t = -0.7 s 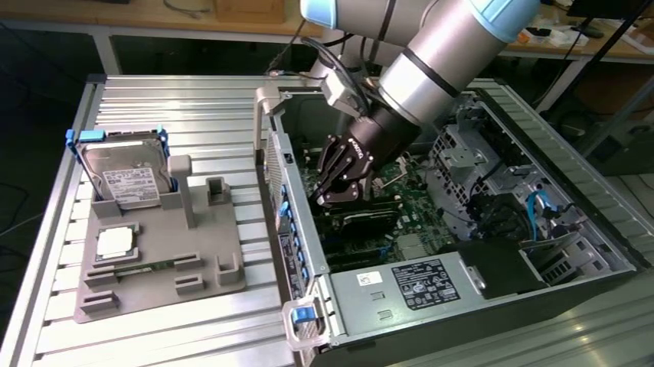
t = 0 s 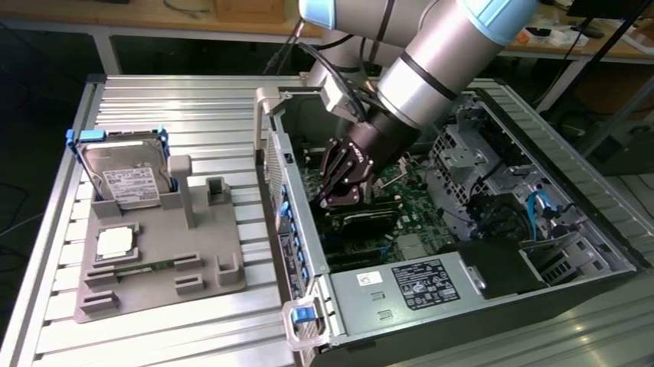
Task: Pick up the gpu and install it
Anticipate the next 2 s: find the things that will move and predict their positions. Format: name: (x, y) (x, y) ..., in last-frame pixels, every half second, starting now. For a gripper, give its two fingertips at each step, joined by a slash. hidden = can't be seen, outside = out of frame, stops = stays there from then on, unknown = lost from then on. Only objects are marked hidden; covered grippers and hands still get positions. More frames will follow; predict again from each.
gripper: (312, 213)/(312, 213) (314, 212)/(314, 213) (318, 212)/(318, 212) (326, 211)/(326, 211) (331, 211)/(331, 211)

